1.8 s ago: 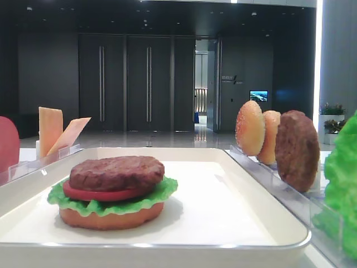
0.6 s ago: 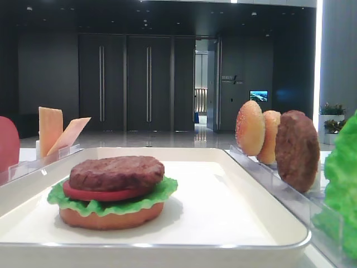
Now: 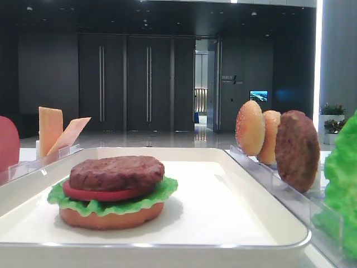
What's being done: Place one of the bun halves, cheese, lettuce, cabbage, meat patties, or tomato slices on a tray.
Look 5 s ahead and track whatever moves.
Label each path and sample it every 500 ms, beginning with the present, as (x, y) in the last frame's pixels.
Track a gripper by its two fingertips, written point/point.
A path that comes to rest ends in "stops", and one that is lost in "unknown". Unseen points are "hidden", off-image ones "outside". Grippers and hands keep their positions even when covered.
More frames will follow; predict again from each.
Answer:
robot's left gripper: outside outside outside outside outside outside/(29, 89) (25, 91)/(64, 92) (61, 88)/(100, 90) (60, 103)/(100, 107) (56, 123)/(94, 129) (50, 122)/(87, 131)

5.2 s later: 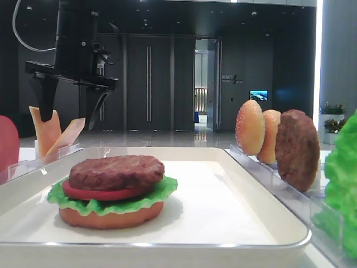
orange cheese slice: (65, 140) (65, 137) (63, 136) (68, 129) (96, 85) (129, 42) (149, 23) (140, 34) (117, 64) (118, 95) (118, 118)
robot's left gripper: (50, 122)/(87, 131) (57, 123)/(75, 128) (63, 125)/(70, 127) (69, 126)/(71, 126) (90, 71)/(92, 71) (124, 27)/(126, 26) outside (134, 14)/(137, 10) (109, 37)/(112, 34) (118, 84)/(120, 81) (115, 101)/(117, 98)

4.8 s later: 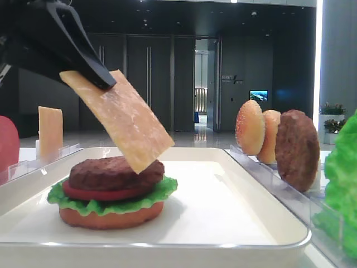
orange cheese slice: (120, 118) (116, 118) (114, 125) (113, 134) (112, 142) (110, 143) (106, 144) (99, 152) (98, 166) stops
robot's left gripper: (116, 99)/(119, 96) (112, 101)/(114, 98) (112, 101)/(114, 98) (108, 107)/(110, 104) (108, 128)/(111, 125) (107, 129)/(109, 126) (100, 136)/(106, 129) (68, 140)/(88, 121) (69, 123)/(107, 89) (54, 58)/(90, 27) outside

